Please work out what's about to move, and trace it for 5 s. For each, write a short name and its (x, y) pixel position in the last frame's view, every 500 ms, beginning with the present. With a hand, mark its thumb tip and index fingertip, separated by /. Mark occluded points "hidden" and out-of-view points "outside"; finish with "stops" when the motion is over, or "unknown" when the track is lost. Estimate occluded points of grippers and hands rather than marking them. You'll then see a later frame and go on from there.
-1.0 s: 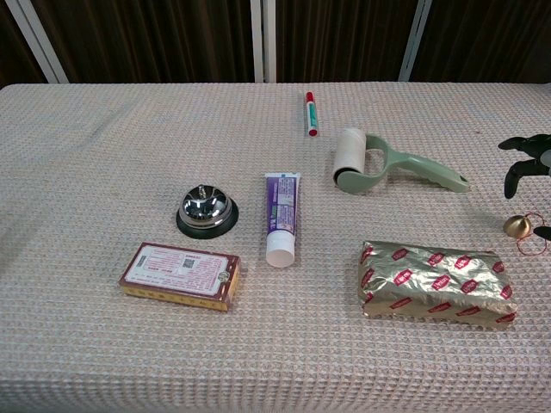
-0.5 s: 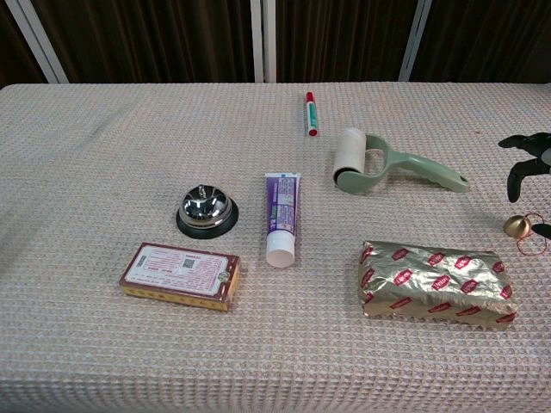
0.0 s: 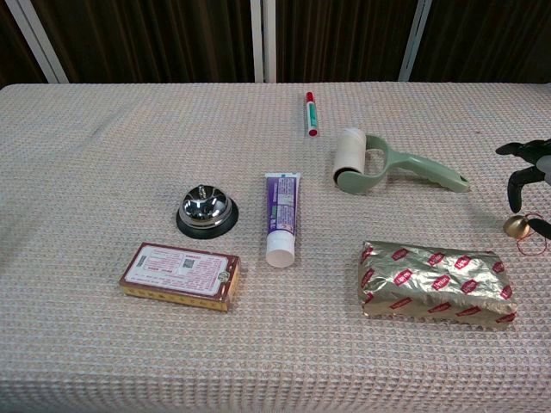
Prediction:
small brass bell with red string: (517, 227) (517, 227) (517, 226) (516, 221) (520, 178) (530, 152) (545, 143) (533, 194) (524, 212) (520, 223) (523, 226)
robot hand: (529, 222)/(516, 210) (527, 220)/(518, 213) (529, 216)/(522, 210) (528, 208)/(524, 205) (535, 163)/(532, 161) (542, 136)/(539, 135) (549, 129)/(549, 128) (544, 179)/(540, 177) (537, 200)/(533, 198) (538, 209)/(530, 204) (547, 211)/(521, 187)

